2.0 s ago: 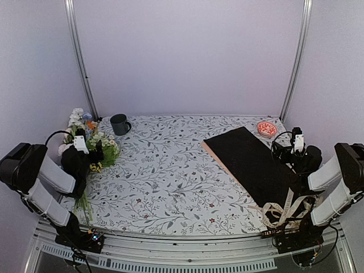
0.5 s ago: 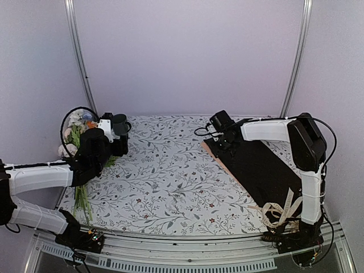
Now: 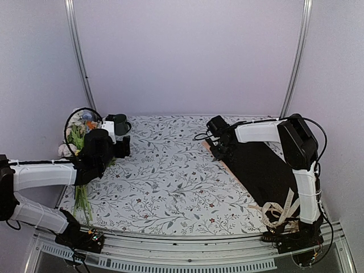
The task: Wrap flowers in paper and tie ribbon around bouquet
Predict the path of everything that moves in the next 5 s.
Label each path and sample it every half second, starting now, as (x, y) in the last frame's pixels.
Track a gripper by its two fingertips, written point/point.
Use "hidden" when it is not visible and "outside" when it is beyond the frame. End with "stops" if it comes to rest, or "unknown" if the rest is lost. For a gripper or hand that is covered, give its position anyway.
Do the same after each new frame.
black wrapping paper: (259, 169) (264, 169) (268, 169) (256, 158) (218, 112) (193, 113) (196, 123) (180, 119) (147, 103) (140, 87) (133, 70)
robot's left gripper: (112, 136)/(129, 137) (113, 136)/(130, 137) (115, 137)/(132, 138) (116, 137)/(133, 138) (121, 127)/(139, 131) (139, 125)/(150, 141) (157, 135)/(157, 153) (154, 124)/(154, 124) (131, 90)/(131, 90) (154, 104)/(154, 104) (90, 61)/(90, 61)
robot's right gripper: (217, 155)/(225, 150) (226, 150)/(232, 145) (229, 150)/(232, 147) (226, 135)/(226, 135) (213, 77)/(213, 76) (226, 98)/(225, 98) (227, 99)/(227, 99) (217, 91)/(219, 82) (212, 103)/(221, 98) (212, 110)/(221, 105) (212, 110)/(220, 106)

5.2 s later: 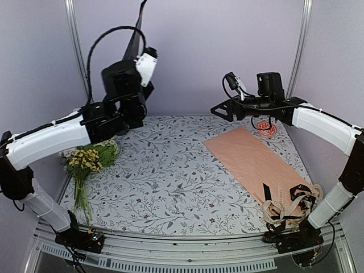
black wrapping paper: (130, 63) (152, 152) (156, 183) (155, 182) (155, 182) (155, 182) (155, 182) (162, 177) (174, 166) (186, 143) (209, 119)
robot's left gripper: (131, 74)/(131, 74) (196, 139)/(196, 139) (185, 138)/(197, 145) (120, 162)/(134, 162) (128, 165)/(140, 165) (129, 164)/(141, 164) (131, 164)/(142, 164) (131, 164)/(142, 164) (160, 138)/(177, 152) (179, 134)/(197, 151) (171, 138)/(176, 141)
robot's right gripper: (211, 111)/(220, 107) (224, 122)/(234, 121) (225, 143)/(236, 144) (211, 154)/(219, 155) (203, 146)/(212, 147) (201, 135)/(207, 137) (196, 138)/(200, 140) (190, 138)/(190, 138) (195, 100)/(195, 101) (207, 81)/(207, 81) (216, 71)/(216, 71)

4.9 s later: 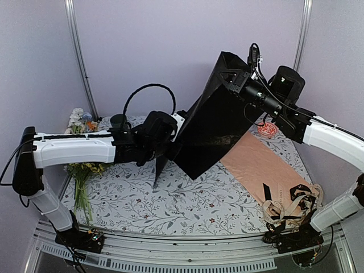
black wrapping paper: (208, 119) (208, 115) (192, 112) (174, 116) (167, 135) (167, 149) (165, 156) (165, 158) (165, 162) (167, 164) (162, 168)
robot's left gripper: (171, 136)/(179, 141) (174, 136)/(174, 136) (148, 100)/(148, 100) (142, 130)/(142, 130) (145, 127)/(145, 127) (147, 133)/(147, 133) (145, 142)/(145, 142) (145, 145)/(145, 145) (147, 148)/(147, 148) (150, 150)/(150, 150) (153, 153)/(153, 153)
robot's right gripper: (215, 71)/(215, 72) (223, 67)/(228, 70) (245, 90)/(257, 93) (235, 120)/(245, 124) (203, 133)/(209, 139) (197, 140)/(205, 146) (205, 148)/(216, 148) (190, 167)/(201, 164) (178, 164)/(186, 166) (193, 152)/(205, 151) (180, 163)/(190, 163)

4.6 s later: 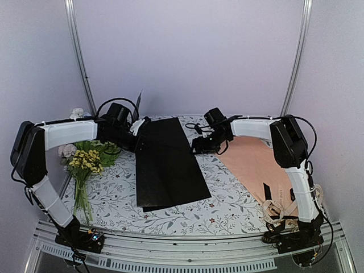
black wrapping paper: (167, 165) (160, 169) (186, 184) (189, 186) (180, 186) (176, 184) (174, 181) (178, 178) (184, 177) (189, 176) (189, 176)
peach wrapping paper: (260, 170) (260, 170) (260, 170) (260, 170) (261, 170) (267, 169) (274, 168) (277, 168) stops
black ribbon: (293, 202) (293, 202) (293, 202) (293, 202) (293, 202) (296, 201) (300, 201) stops
robot's left gripper: (151, 151)/(151, 151) (155, 155)/(155, 155) (176, 159)/(176, 159) (170, 168)/(170, 168) (141, 172)/(141, 172) (131, 166)/(131, 166) (135, 160)/(135, 160) (145, 153)/(145, 153) (130, 131)/(141, 139) (147, 156)/(157, 162) (126, 149)/(136, 150)
robot's right gripper: (190, 155)/(202, 154) (179, 165)/(188, 166) (188, 163)/(198, 166) (216, 134)/(228, 135) (226, 154)/(240, 152) (242, 151)/(256, 150) (225, 142)/(237, 140) (226, 158)/(237, 155) (242, 160)/(254, 158) (227, 157)/(238, 154) (230, 161)/(241, 158)

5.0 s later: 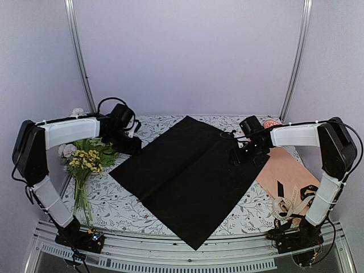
yellow flower bunch: (85, 167) (85, 167) (84, 168) (126, 133) (169, 96) (188, 107) (206, 120) (206, 151) stops
robot's left gripper: (131, 151)/(141, 153) (81, 162)/(93, 158) (85, 168)/(85, 168) (80, 119)/(80, 119) (160, 90)/(160, 90) (166, 86)/(166, 86) (117, 118)/(131, 111) (84, 151)/(96, 144) (79, 167)/(85, 163) (82, 170)/(86, 167) (85, 169)/(85, 169)
robot's right gripper: (229, 162)/(241, 159) (229, 160)/(241, 156) (229, 161)/(241, 158) (225, 157)/(236, 154) (169, 131)/(172, 124) (166, 119)/(167, 119) (201, 141)/(201, 141) (203, 155)/(209, 156) (208, 147)/(214, 147) (209, 151)/(215, 150) (210, 151)/(216, 151)

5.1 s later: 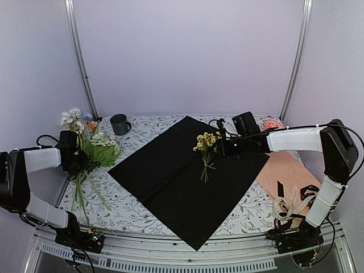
white flower stem: (81, 154) (94, 105) (124, 101) (159, 115) (192, 129) (191, 140) (190, 146) stops
pale pink flower stem: (73, 169) (73, 169) (73, 169) (73, 169) (73, 169) (73, 169) (73, 169) (73, 169) (72, 170) (71, 159) (122, 133)
robot's left gripper: (83, 166)/(83, 166) (81, 124)/(81, 124) (169, 111)/(169, 111) (187, 114)/(187, 114) (145, 130)/(161, 125) (129, 133)/(146, 127) (82, 151)/(96, 142) (61, 161)/(72, 152) (72, 166)/(74, 164) (63, 146)/(63, 146) (113, 98)/(113, 98)
robot's right gripper: (210, 151)/(216, 150) (205, 149)/(211, 148) (178, 144)/(182, 139) (178, 142)/(179, 142) (193, 161)/(194, 161) (192, 160)/(197, 161) (196, 139)/(202, 140) (202, 153)/(208, 152) (203, 154)/(208, 153) (203, 155)/(209, 154) (193, 144)/(198, 142)

